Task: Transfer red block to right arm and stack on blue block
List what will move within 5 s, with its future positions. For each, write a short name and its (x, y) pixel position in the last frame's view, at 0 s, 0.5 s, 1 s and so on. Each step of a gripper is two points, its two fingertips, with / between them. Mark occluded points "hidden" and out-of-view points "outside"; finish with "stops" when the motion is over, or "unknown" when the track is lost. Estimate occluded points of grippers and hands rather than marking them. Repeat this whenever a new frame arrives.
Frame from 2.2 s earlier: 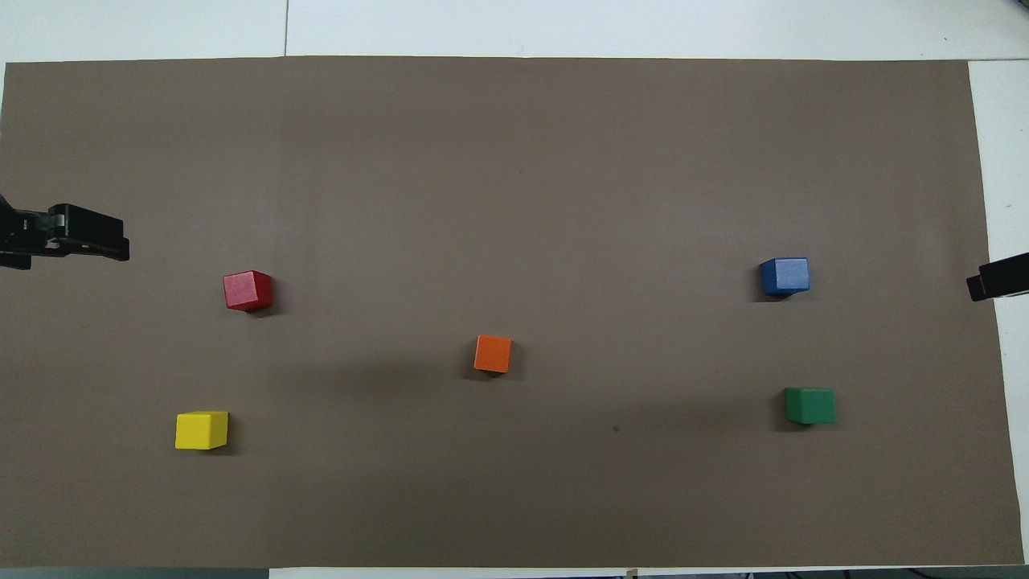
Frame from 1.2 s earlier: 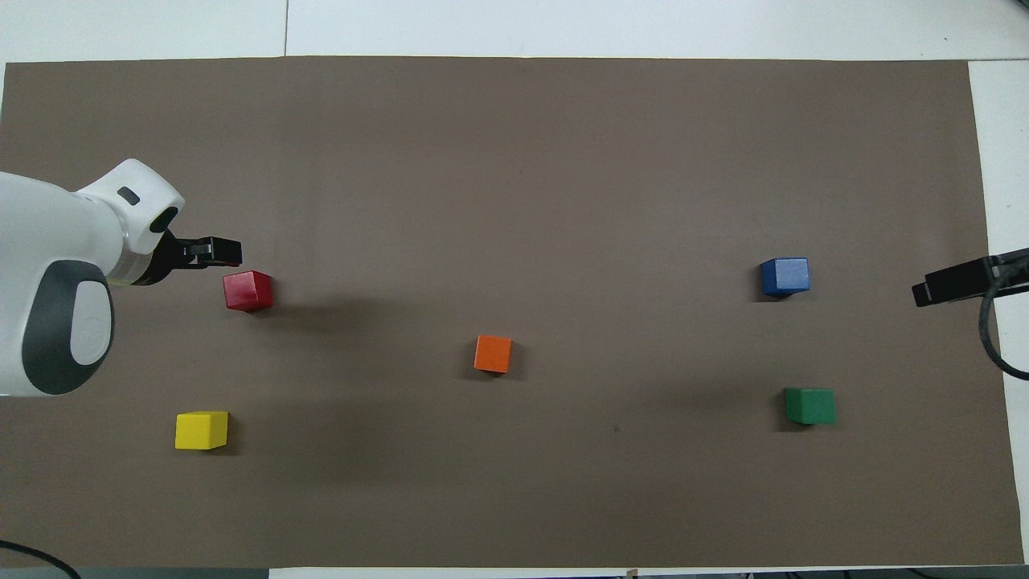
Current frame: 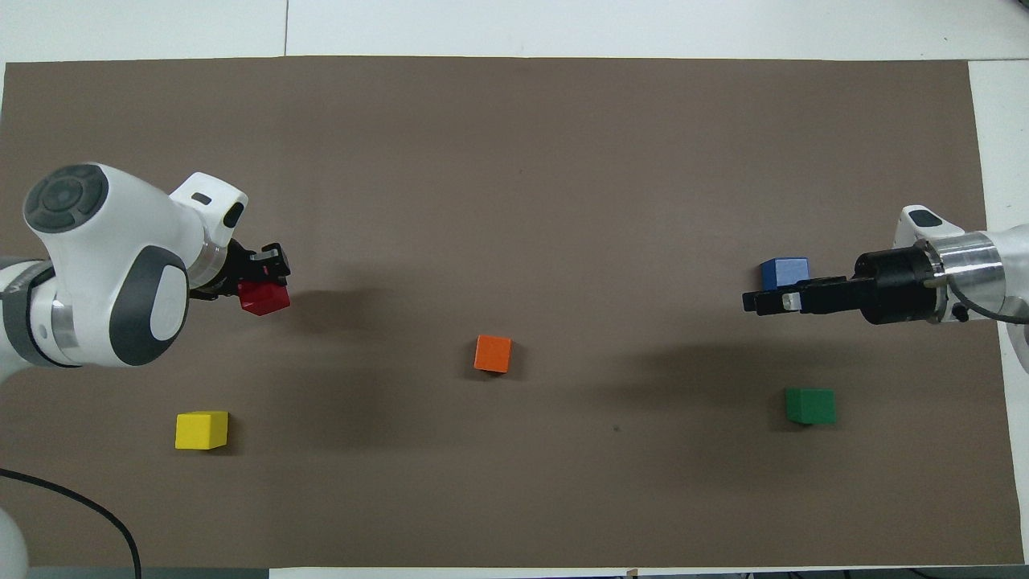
red block: (264, 296) (388, 302) (515, 334) (544, 317) (551, 324) (551, 330) (551, 330) (551, 330) (550, 328) (558, 319) (598, 319)
robot's left gripper: (277, 278)/(245, 289) (392, 268)/(362, 304) (527, 312)/(508, 357) (546, 277)/(539, 326) (550, 299)/(549, 346) (549, 299)/(548, 346) (549, 299)/(548, 346) (549, 299)/(549, 347) (544, 289)/(546, 357) (453, 241)/(463, 326) (265, 188)/(254, 263)
robot's right gripper: (744, 301)/(755, 305) (699, 305)/(735, 305) (609, 322)/(652, 319) (585, 343)/(634, 356) (577, 332)/(632, 348) (553, 318)/(605, 334) (523, 311)/(572, 327) (526, 312)/(560, 323) (526, 311)/(558, 321) (527, 307)/(560, 318) (566, 293)/(587, 298)

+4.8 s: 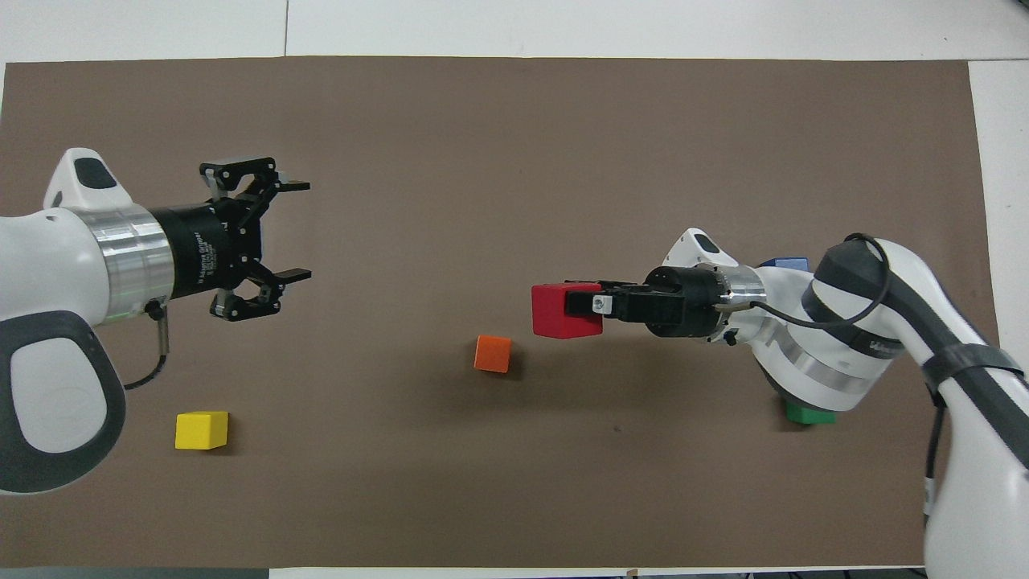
red block: (566, 310) (668, 336) (787, 337) (813, 308) (804, 283) (797, 277) (798, 275) stops
robot's left gripper: (307, 185)/(311, 267) (225, 221)/(169, 272) (129, 255)/(38, 281) (72, 263)/outside (86, 267)/outside (118, 266)/(24, 272) (123, 266)/(31, 271) stops
robot's right gripper: (542, 296)/(567, 303) (652, 327)/(651, 332) (790, 320)/(754, 329) (826, 278)/(781, 283) (820, 260)/(778, 263) (817, 262)/(776, 263) (817, 261)/(777, 262) (820, 263)/(780, 263) (837, 260)/(774, 259) (893, 222)/(820, 226) (997, 247)/(908, 254)

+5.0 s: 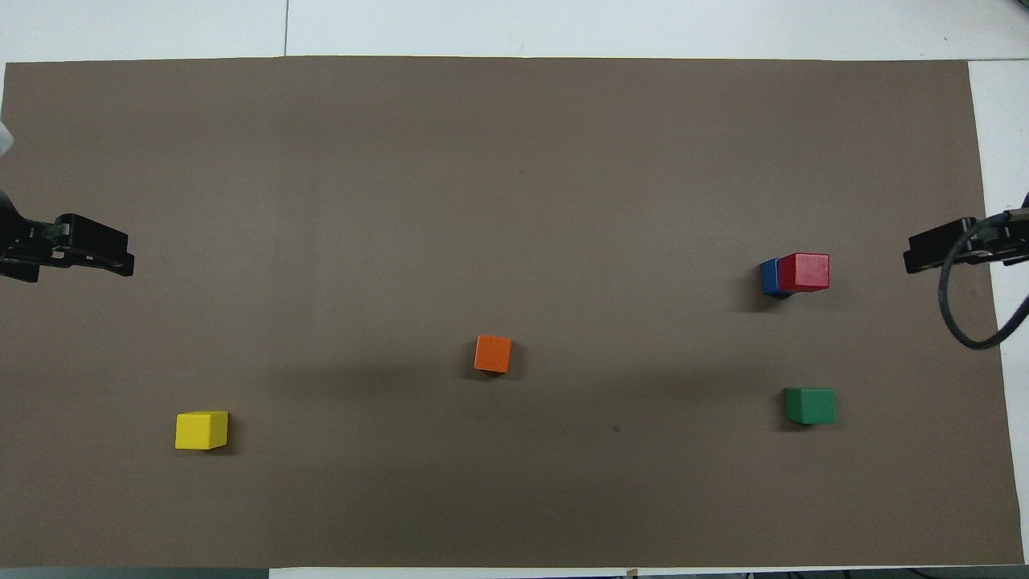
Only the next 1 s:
robot's right gripper: (1003, 253)/(913, 260) (1015, 283)/(924, 291) (1020, 266)/(929, 274)

